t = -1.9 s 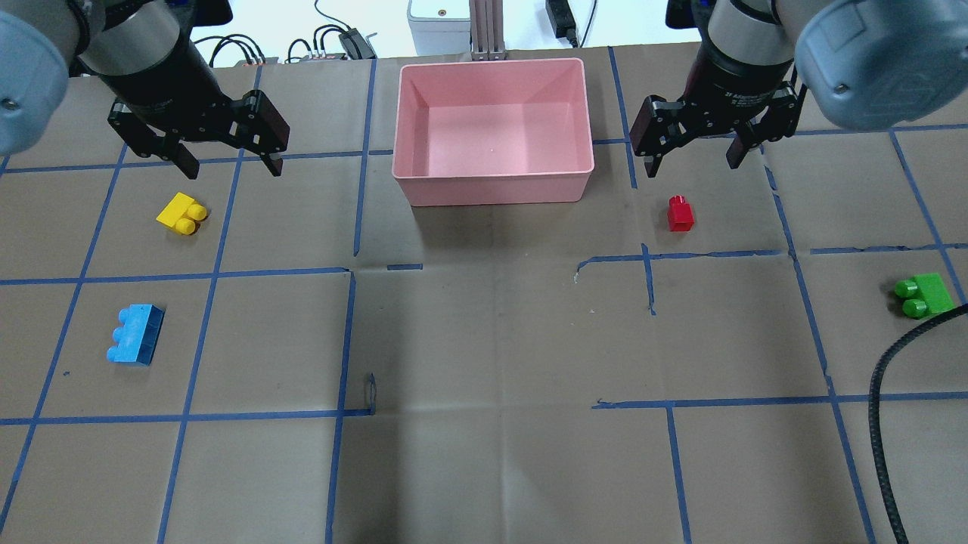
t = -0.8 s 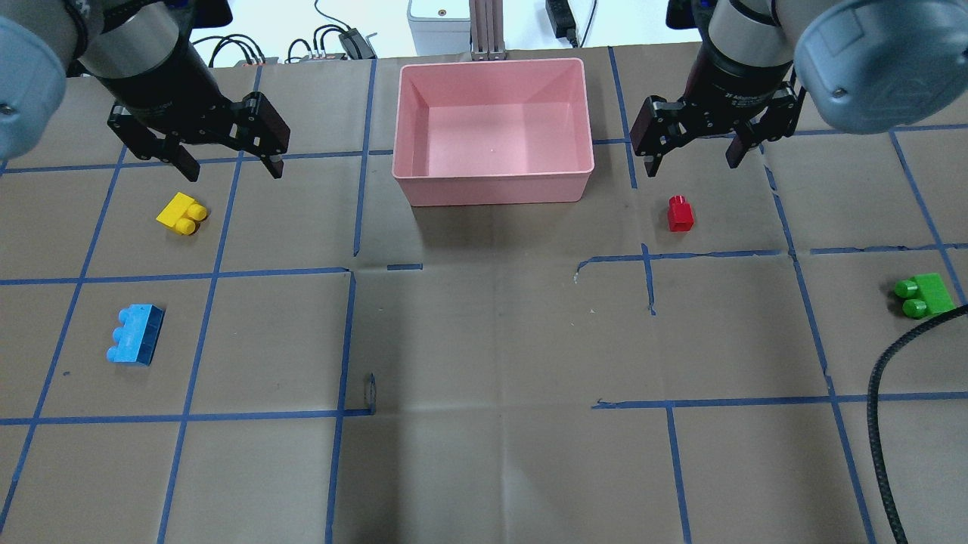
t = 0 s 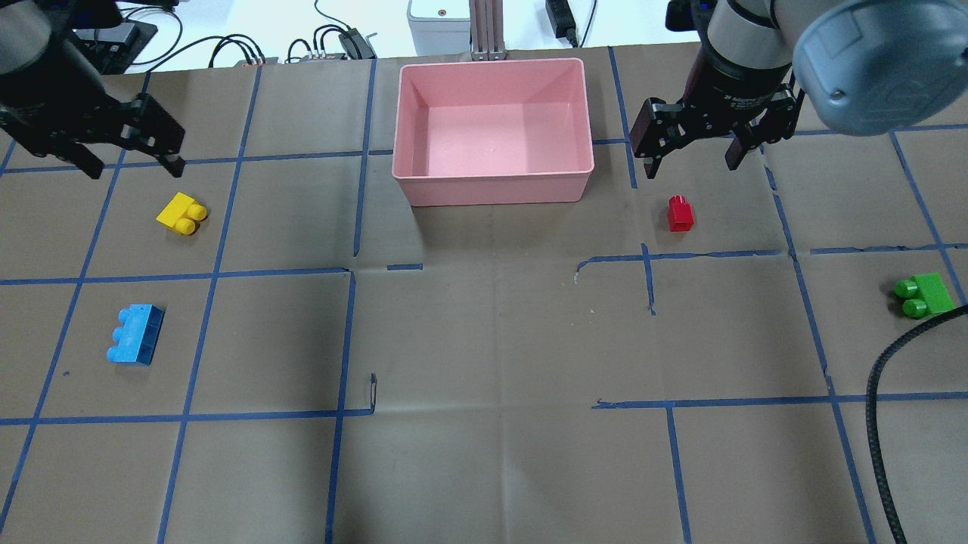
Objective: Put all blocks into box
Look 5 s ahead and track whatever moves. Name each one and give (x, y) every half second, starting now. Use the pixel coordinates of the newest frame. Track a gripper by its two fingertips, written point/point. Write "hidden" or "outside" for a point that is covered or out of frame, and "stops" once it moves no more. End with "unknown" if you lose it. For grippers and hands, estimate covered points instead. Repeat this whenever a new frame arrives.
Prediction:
blue block: (136, 334) (136, 334) (136, 334) (136, 334) (136, 334) (136, 334) (136, 334) (136, 334) (128, 329) (111, 298) (97, 203)
robot's left gripper: (107, 173)/(182, 171) outside/(34, 197) outside/(57, 223) (62, 272)/(117, 262) (100, 298)/(151, 290) (117, 318)/(165, 313) (107, 329)/(155, 324) (117, 331)/(159, 326) (123, 328)/(154, 325) (92, 292)/(125, 289) (34, 192)/(70, 190)
robot's right gripper: (650, 174)/(725, 167) (660, 176)/(733, 167) (786, 161)/(855, 149) (890, 176)/(959, 169) (901, 234)/(965, 232) (910, 253)/outside (902, 265)/(962, 254) (903, 277)/(961, 265) (900, 289)/(957, 279) (896, 297)/(952, 286) (903, 298)/(942, 291)

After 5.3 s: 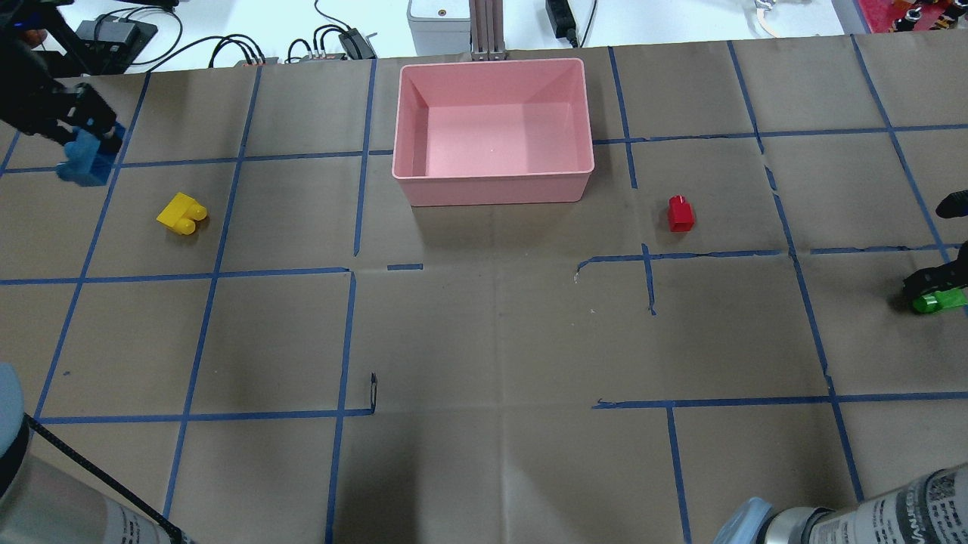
blue block: (89, 154) (227, 107) (331, 100) (432, 108) (431, 147) stops
green block: (935, 292) hidden hidden (826, 76) (621, 97) (516, 84) (479, 128) (464, 166) stops
robot's left gripper: (79, 151)/(115, 149) (269, 91)/(306, 85) (402, 95)/(437, 85) (419, 114)/(452, 105) (383, 84)/(437, 71) (268, 58)/(329, 45) (161, 75)/(222, 71) (82, 102)/(128, 118) (104, 144)/(136, 169) (145, 177)/(177, 200) (172, 197)/(203, 218)
robot's right gripper: (912, 292)/(950, 285) (959, 228)/outside (877, 108)/(918, 82) (677, 106)/(706, 78) (587, 112)/(617, 91) (495, 90)/(524, 72) (464, 88)/(503, 65) (493, 77)/(538, 50) (623, 101)/(679, 75) (663, 150)/(720, 130) (671, 190)/(728, 179)

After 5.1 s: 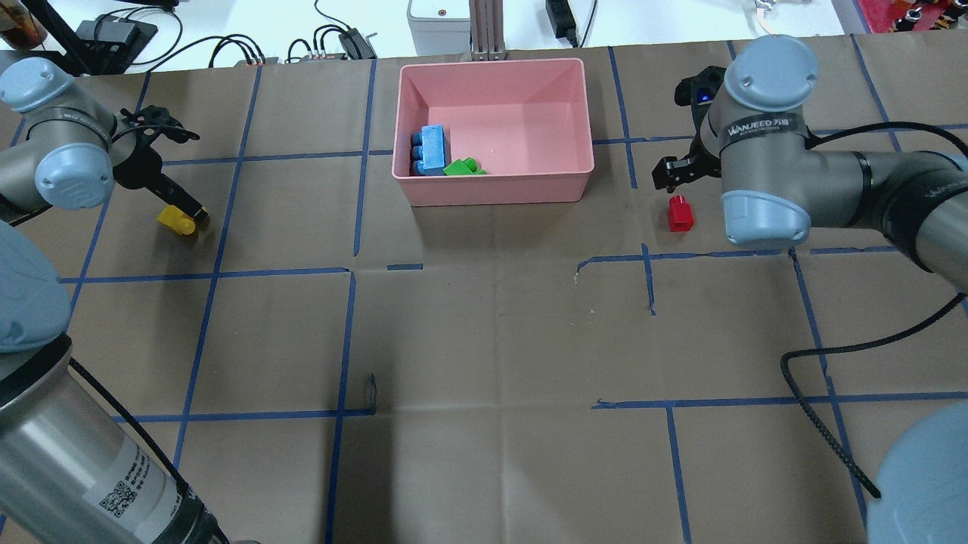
yellow block: (181, 213) (181, 213) (174, 202) (154, 181) (182, 143) (242, 98) (358, 81) (428, 110) (482, 136) (504, 136) (504, 136)
red block: (681, 213) (681, 213) (681, 213) (677, 214) (682, 186) (694, 140) (710, 94) (670, 79) (618, 71) (551, 84) (502, 115)
robot's left gripper: (173, 199)/(204, 220) (172, 211)/(199, 228) (171, 208)/(192, 221) (137, 172)/(161, 185) (123, 120)/(153, 126) (224, 92)/(260, 87) (349, 92)/(383, 80) (418, 113)/(448, 99) (416, 103)/(462, 80) (331, 75)/(388, 57) (242, 103)/(310, 96)
robot's right gripper: (672, 194)/(728, 184) (659, 212)/(712, 205) (652, 225)/(703, 219) (659, 226)/(684, 224) (661, 214)/(680, 212) (685, 155)/(705, 150) (709, 114)/(729, 105) (651, 93)/(670, 86) (602, 90)/(620, 86) (523, 100)/(541, 99) (494, 86)/(529, 82)

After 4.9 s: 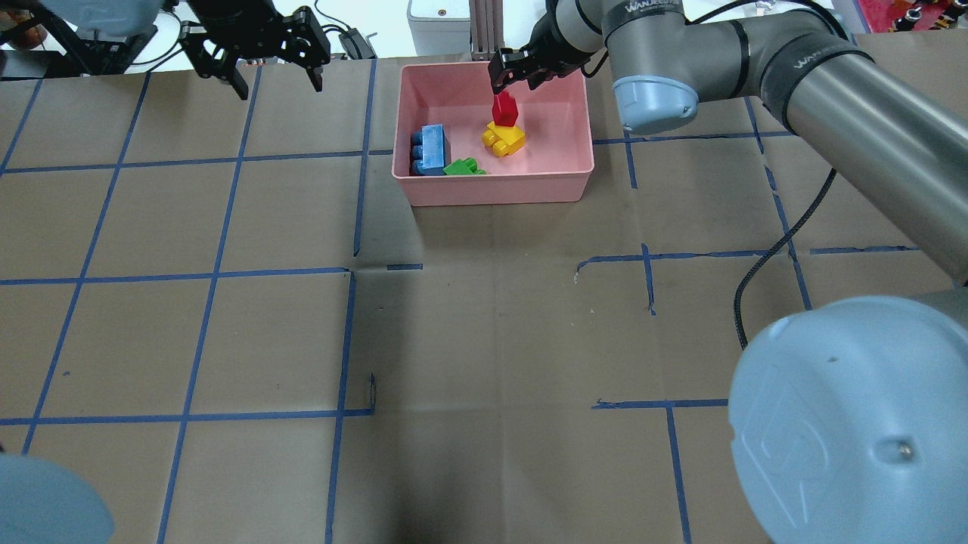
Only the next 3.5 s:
red block: (504, 109) (493, 146) (489, 159) stops
robot's left gripper: (251, 95)/(318, 86) (218, 127)/(292, 123) (218, 139)/(292, 137) (220, 148)/(294, 147) stops
robot's right gripper: (497, 88)/(526, 85) (496, 83)/(545, 72) (532, 102)/(585, 89) (582, 186)/(648, 172) (629, 231)/(709, 217) (630, 236)/(709, 225) (626, 239)/(705, 229) (626, 243)/(704, 232)

